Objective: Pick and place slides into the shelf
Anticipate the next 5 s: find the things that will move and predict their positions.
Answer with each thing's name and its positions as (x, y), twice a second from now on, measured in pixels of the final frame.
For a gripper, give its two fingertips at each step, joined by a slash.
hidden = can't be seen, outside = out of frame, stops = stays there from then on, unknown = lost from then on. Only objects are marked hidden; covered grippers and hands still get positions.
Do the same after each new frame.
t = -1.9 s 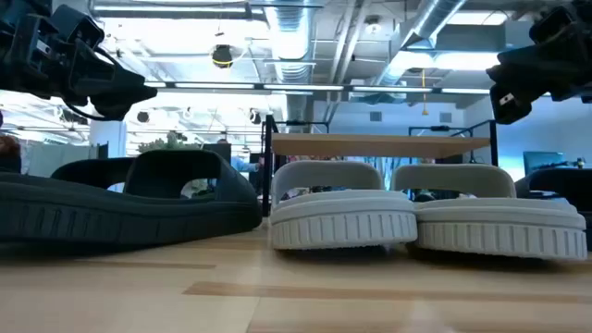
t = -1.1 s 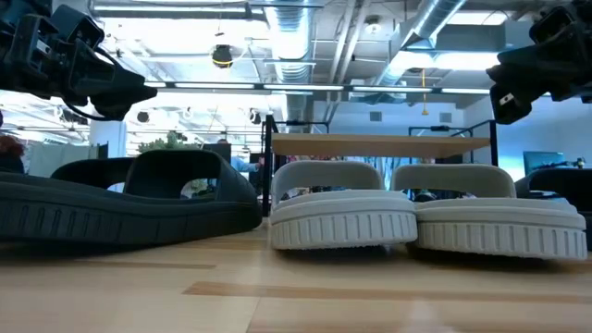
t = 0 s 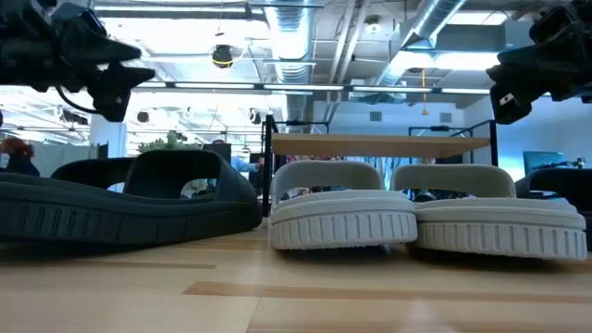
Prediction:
robot's left gripper: (153, 72)/(143, 54) (164, 87)/(162, 68) (164, 80)/(162, 59) outside outside outside outside outside (101, 31)/(89, 9) (58, 42)/(38, 12) (72, 84)/(54, 72)
robot's right gripper: (497, 62)/(486, 72) (497, 49)/(486, 60) (485, 8)/(478, 23) outside outside outside outside outside outside stops

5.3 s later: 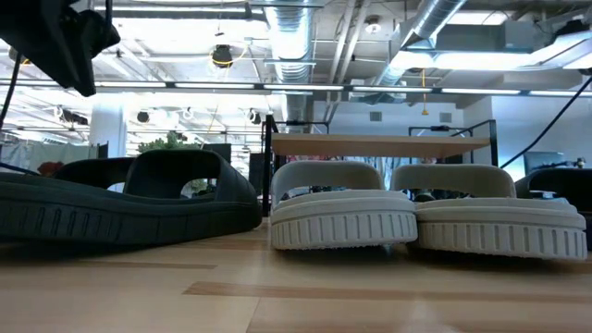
dark green slide: (67, 194) (67, 194) (67, 194) (67, 194) (67, 194) (67, 194) (76, 154) (85, 114) (113, 76) (216, 46) (303, 31)
robot's left gripper: (84, 95)/(69, 89) (88, 108)/(73, 104) (127, 127)/(114, 136) (124, 135)/(111, 144) (117, 147)/(102, 154) (120, 156)/(100, 172) (126, 171)/(113, 187) (127, 171)/(126, 172) (165, 87)/(165, 87) (258, 23)/(258, 23) (302, 33)/(302, 33)

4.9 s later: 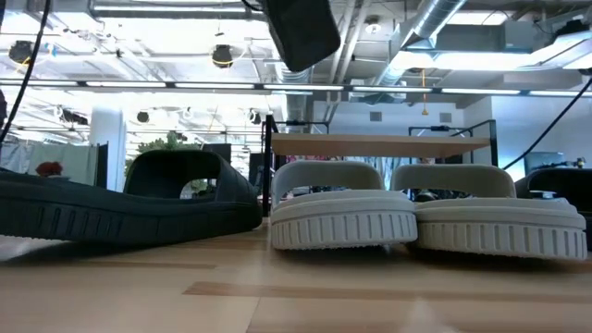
dark green slide: (299, 23) (315, 64) (318, 98) (312, 101) (309, 109) (307, 117) stops
robot's left gripper: (299, 26)/(299, 26) (320, 63)/(320, 63) (314, 100)/(314, 100) (308, 99)/(308, 99) (308, 107)/(308, 107) (306, 127)/(306, 127) (299, 130)/(299, 130) (301, 127)/(301, 129) (305, 120)/(303, 126) (303, 119)/(301, 127) (307, 101)/(307, 109)

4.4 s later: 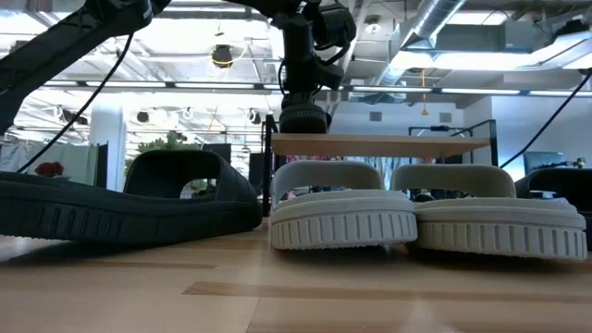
dark green slide: (131, 203) (131, 203) (131, 203) (131, 203) (131, 203) (131, 203) (131, 203) (131, 203) (131, 203) (135, 199) (139, 166)
robot's left gripper: (303, 119)/(301, 127) (307, 108)/(306, 116) (302, 61)/(303, 68) (267, 1)/outside outside outside outside outside outside stops
robot's right gripper: outside outside outside outside outside outside (181, 24)/(201, 47) (170, 94)/(196, 99) (172, 145)/(196, 140) (195, 172)/(214, 162) (213, 160)/(215, 159)

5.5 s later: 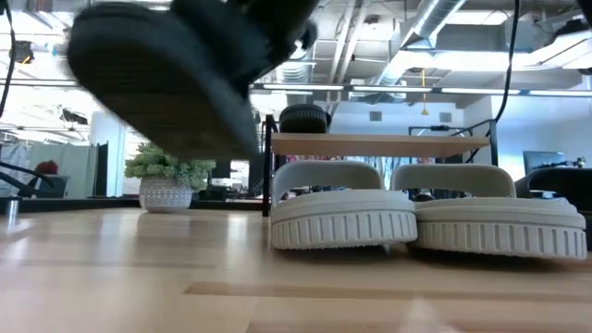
dark green slide: (163, 83) (271, 32) (376, 23) (403, 38) (398, 68) (370, 97) (360, 113) (353, 115) (353, 118) stops
robot's right gripper: (224, 89)/(224, 89) (296, 20)/(296, 20) (375, 10)/(375, 10) (405, 34)/(405, 34) (397, 66)/(397, 66) (369, 95)/(369, 95) (357, 116)/(357, 116) (348, 125)/(348, 125) (351, 130)/(352, 129) (354, 129)/(354, 125) (359, 119)/(359, 114)

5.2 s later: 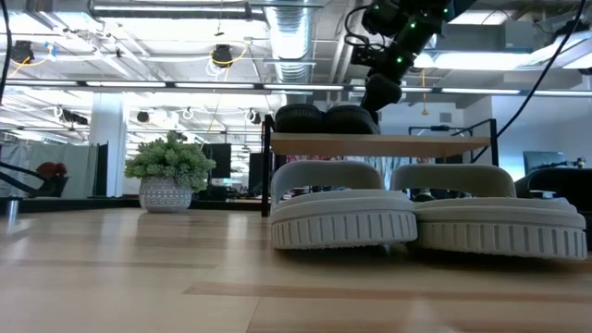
robot's left gripper: outside outside outside outside outside outside outside outside (183, 1)/outside (237, 16)/(237, 7) (279, 63)/(271, 60)
robot's right gripper: (357, 120)/(358, 116) (360, 121)/(360, 119) (356, 118)/(356, 118) (353, 117)/(353, 116) (355, 120)/(355, 117) (357, 122)/(356, 116) (349, 109)/(350, 103) (359, 64)/(362, 61) (406, 16)/(403, 26) outside outside

